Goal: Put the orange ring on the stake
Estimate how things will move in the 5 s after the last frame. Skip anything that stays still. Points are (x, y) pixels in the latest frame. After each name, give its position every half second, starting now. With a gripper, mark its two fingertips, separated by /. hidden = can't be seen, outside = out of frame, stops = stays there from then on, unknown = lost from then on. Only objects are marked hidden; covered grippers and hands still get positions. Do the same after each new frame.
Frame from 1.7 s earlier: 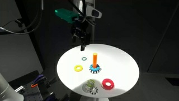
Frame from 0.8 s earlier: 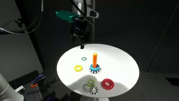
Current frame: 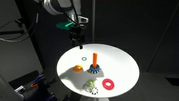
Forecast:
gripper: (81, 49)/(74, 46) (81, 55)/(75, 52) (81, 58)/(75, 54) (81, 59)/(75, 55) (83, 64)/(77, 60) (84, 67)/(78, 63) (83, 71)/(78, 66) (82, 72)/(77, 68) (82, 73)/(77, 69) (83, 73)/(79, 70) (83, 73)/(80, 70)

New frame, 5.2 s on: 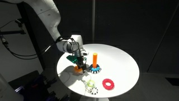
orange ring: (78, 69) (78, 70) (79, 70) (83, 65) (86, 58) (89, 53) (92, 50) (93, 50) (95, 52) (95, 54) (94, 55)
gripper: (84, 73)/(80, 70) (84, 74)/(80, 70) (83, 72)/(81, 71) (86, 67)/(85, 67) (89, 61)/(88, 60) (92, 55)/(91, 54) (95, 52)/(93, 51) (97, 52)/(96, 52) (98, 55)/(97, 54) (97, 56)/(96, 56) (98, 57)/(96, 55)

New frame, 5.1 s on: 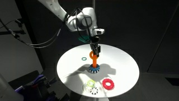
orange ring: (94, 55) (94, 55) (94, 55) (94, 54) (95, 54) (95, 54) (95, 54) (95, 55) (95, 60) (95, 64) (95, 65)
gripper: (98, 57)/(95, 55) (99, 57)/(94, 53) (100, 56)/(95, 53) (102, 56)/(97, 53) (103, 57)/(98, 54) (103, 59)/(99, 55) (103, 58)/(98, 54) (101, 55)/(97, 52) (100, 55)/(95, 52) (99, 55)/(95, 52) (96, 56)/(91, 53)

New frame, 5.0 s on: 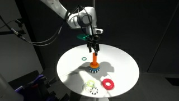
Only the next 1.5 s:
gripper: (96, 56)/(91, 53) (91, 54)/(85, 51) (86, 51)/(80, 49) (83, 48)/(76, 45)

